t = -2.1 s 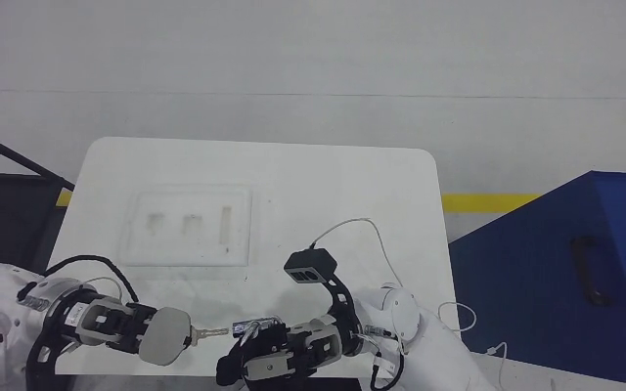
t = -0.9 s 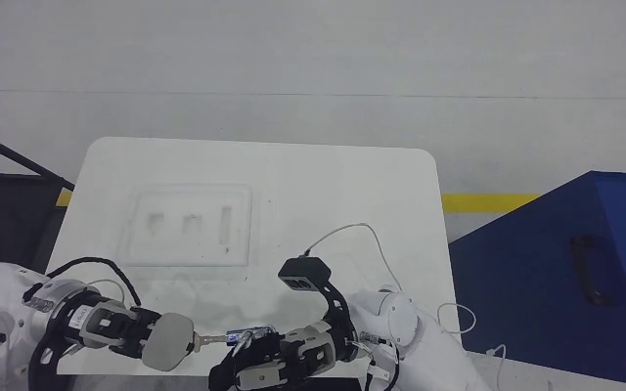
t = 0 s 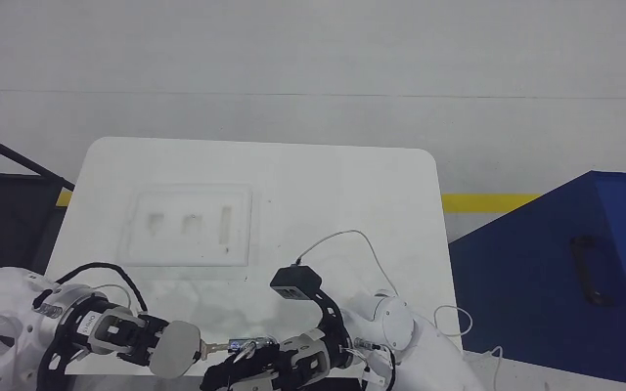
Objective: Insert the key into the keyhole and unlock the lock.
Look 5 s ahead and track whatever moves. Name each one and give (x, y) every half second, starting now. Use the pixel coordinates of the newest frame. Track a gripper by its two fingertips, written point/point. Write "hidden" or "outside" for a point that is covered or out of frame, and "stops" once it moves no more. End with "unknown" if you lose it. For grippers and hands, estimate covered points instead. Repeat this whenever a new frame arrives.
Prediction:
silver key: (215, 348) (221, 351) (224, 353) (237, 337) (258, 321) (262, 320) (257, 320) (248, 320) (248, 314) (259, 303) (275, 292)
chain lock with black sleeve: (237, 367) (233, 368) (230, 369) (239, 358) (251, 348) (253, 346) (253, 340) (250, 336) (251, 329) (264, 318) (280, 308)
robot's left gripper: (201, 358)/(201, 358) (206, 358)/(206, 358) (212, 359)/(212, 359) (171, 327)/(202, 347) (137, 307)/(190, 341) (141, 296)/(193, 341) (114, 178)/(140, 296) (118, 181)/(146, 298) (153, 199)/(157, 313) (193, 200)/(121, 272) (220, 240)/(136, 273)
robot's right gripper: outside outside outside outside outside outside (230, 371)/(229, 370) (234, 378)/(233, 378) (241, 351)/(240, 351) (241, 359)/(240, 359) (269, 345)/(268, 345)

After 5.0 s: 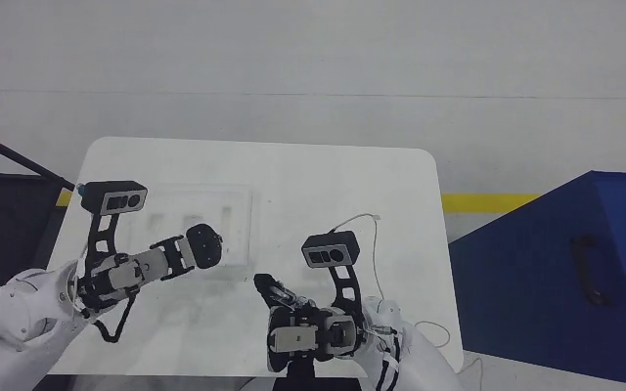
silver key: (275, 292) (275, 297) (270, 304) (257, 316) (246, 318) (242, 319) (241, 323) (237, 327) (233, 331) (230, 327) (229, 318)
chain lock with black sleeve: (280, 308) (279, 312) (275, 317) (265, 324) (259, 318) (253, 317) (245, 317) (240, 319) (238, 320) (240, 315) (245, 312)
robot's left gripper: (220, 240)/(136, 273) (211, 318)/(91, 328) (236, 357)/(165, 357) (251, 332)/(210, 324) (252, 315)/(218, 304) (247, 319)/(229, 315) (232, 323)/(231, 323) (226, 324)/(225, 324) (221, 324)/(221, 324) (218, 319)/(217, 319) (218, 310)/(218, 310)
robot's right gripper: (269, 345)/(268, 345) (273, 348)/(272, 348) (273, 352)/(272, 352) (246, 372)/(245, 372) (238, 378)/(237, 378) (236, 378)/(235, 379) (223, 373)/(222, 373) (219, 377)/(217, 377) (260, 376)/(193, 365) (277, 362)/(227, 330) (285, 355)/(247, 314)

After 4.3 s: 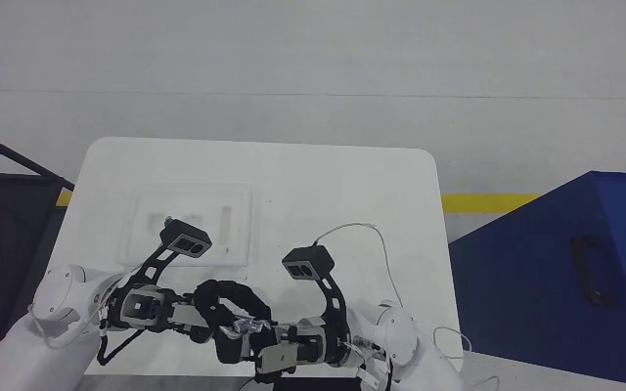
silver key: (230, 330) (229, 322) (228, 302) (229, 281) (235, 283) (242, 283) (247, 284) (251, 286) (253, 286) (252, 283) (252, 277)
chain lock with black sleeve: (238, 317) (243, 314) (246, 301) (248, 286) (254, 287) (259, 286) (263, 287) (265, 289) (266, 290) (267, 288) (266, 284)
robot's left gripper: (219, 321)/(218, 321) (217, 311)/(216, 311) (219, 304)/(219, 304) (222, 281)/(221, 280) (231, 286)/(231, 286) (235, 289)/(235, 289) (243, 290)/(242, 290) (248, 298)/(248, 298) (252, 297)/(252, 297) (252, 289)/(252, 290) (252, 279)/(252, 280)
robot's right gripper: (263, 367)/(212, 342) (285, 355)/(247, 314) (286, 336)/(256, 299) (269, 315)/(296, 270) (262, 306)/(299, 266) (271, 282)/(280, 273) (272, 283)/(274, 280) (267, 286)/(269, 284) (271, 283)/(273, 281) stops

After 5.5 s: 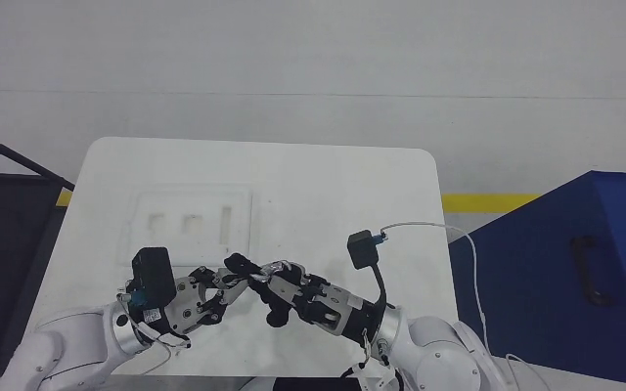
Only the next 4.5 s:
silver key: (252, 276) (250, 271) (250, 276) (253, 273) (265, 268) (286, 269) (307, 270) (303, 273) (293, 278) (288, 281)
chain lock with black sleeve: (266, 283) (265, 280) (265, 285) (266, 284) (275, 280) (294, 278) (314, 276) (311, 279) (302, 283) (296, 285)
robot's left gripper: (252, 275)/(253, 275) (251, 261)/(251, 261) (251, 275)/(251, 275) (250, 277)/(250, 278) (218, 248)/(252, 305) (187, 237)/(214, 311) (186, 237)/(216, 313) (186, 237)/(216, 313) (160, 218)/(194, 284) (139, 207)/(174, 266)
robot's right gripper: (268, 281)/(270, 279) (264, 283)/(266, 281) (269, 283)/(270, 281) (264, 280)/(265, 279) (278, 269)/(280, 267) (292, 267)/(294, 265) (322, 264)/(324, 262) (306, 266)/(308, 264) (298, 275)/(299, 275) (307, 268)/(312, 271)

